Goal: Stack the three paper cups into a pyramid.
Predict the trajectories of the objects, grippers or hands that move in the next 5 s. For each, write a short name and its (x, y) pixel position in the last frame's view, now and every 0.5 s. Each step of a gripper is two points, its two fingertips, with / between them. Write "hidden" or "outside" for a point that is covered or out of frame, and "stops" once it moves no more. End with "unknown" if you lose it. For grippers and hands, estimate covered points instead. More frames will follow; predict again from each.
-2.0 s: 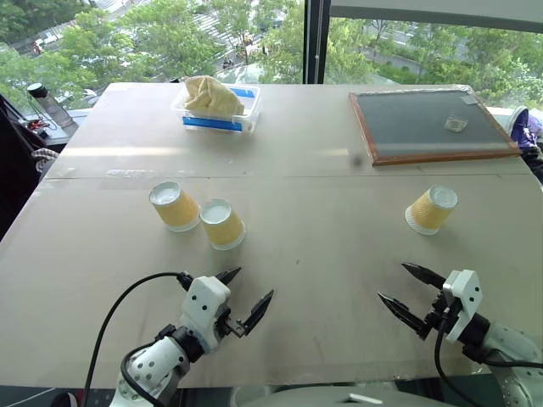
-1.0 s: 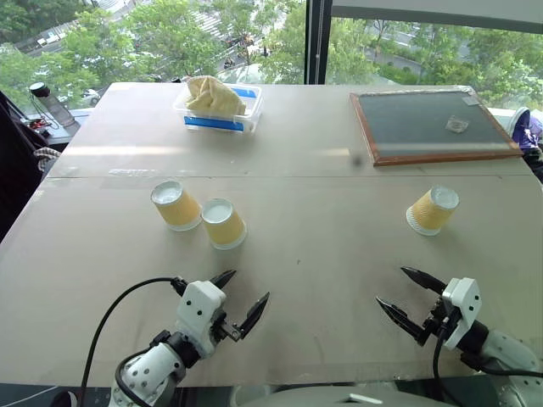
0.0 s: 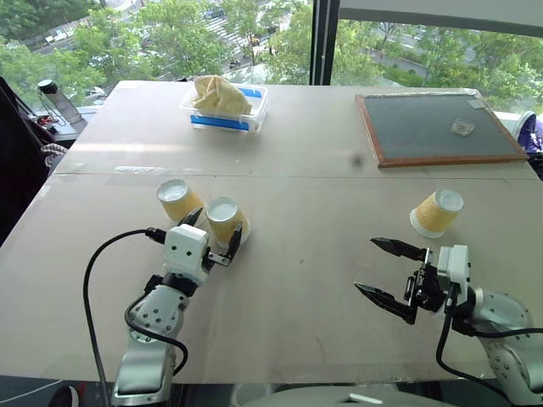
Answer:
yellow paper cup: (227, 222) (227, 221) (257, 207) (314, 190) (317, 190) (315, 190) (313, 190) (310, 190) stops
yellow paper cup: (436, 213) (436, 213) (437, 213) (439, 214) (436, 212) (433, 211) (427, 210) (393, 205) (346, 191) stops
yellow paper cup: (182, 203) (182, 203) (182, 203) (182, 204) (180, 205) (177, 206) stops
left gripper: (203, 206)/(242, 222) (206, 209)/(240, 212) (239, 191)/(271, 197) (302, 166)/(329, 180) (297, 157)/(326, 182) (267, 191)/(290, 230) (264, 207)/(284, 252) (247, 209)/(272, 247) (226, 211)/(258, 243) stops
right gripper: (370, 239)/(354, 283) (369, 233)/(352, 275) (377, 224)/(354, 259) (395, 207)/(363, 230) (417, 197)/(379, 217) (457, 185)/(415, 195) (448, 190)/(413, 195) (413, 186)/(384, 193) (361, 171)/(334, 182) (361, 170)/(335, 179) (362, 179)/(326, 192)

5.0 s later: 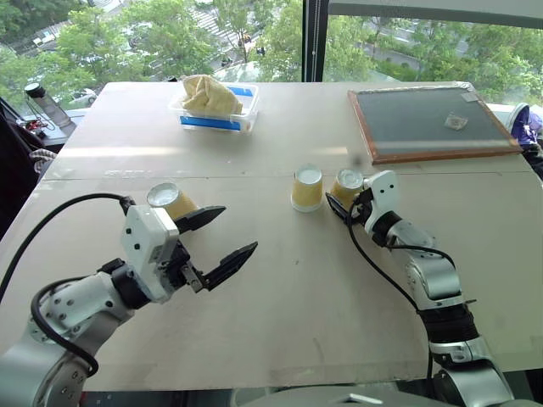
yellow paper cup: (173, 208) (176, 207) (181, 203) (185, 198) (189, 194) (191, 194) (193, 194) (279, 119) (328, 144) (336, 151) (333, 154)
left gripper: (227, 207)/(258, 242) (202, 199)/(242, 225) (172, 195)/(216, 208) (160, 195)/(202, 202) (159, 188)/(198, 193) (166, 183)/(201, 185) (172, 178)/(204, 178) (262, 90)/(297, 104) (327, 113)/(349, 136) (337, 120)/(356, 145) (303, 133)/(326, 159)
right gripper: (362, 179)/(326, 192) (375, 199)/(346, 217) (375, 216)/(351, 246) (365, 218)/(345, 257) (360, 216)/(342, 258) (360, 211)/(340, 253) (360, 206)/(339, 248) (391, 201)/(361, 232) (414, 200)/(374, 224) (416, 192)/(374, 218) (417, 198)/(378, 225)

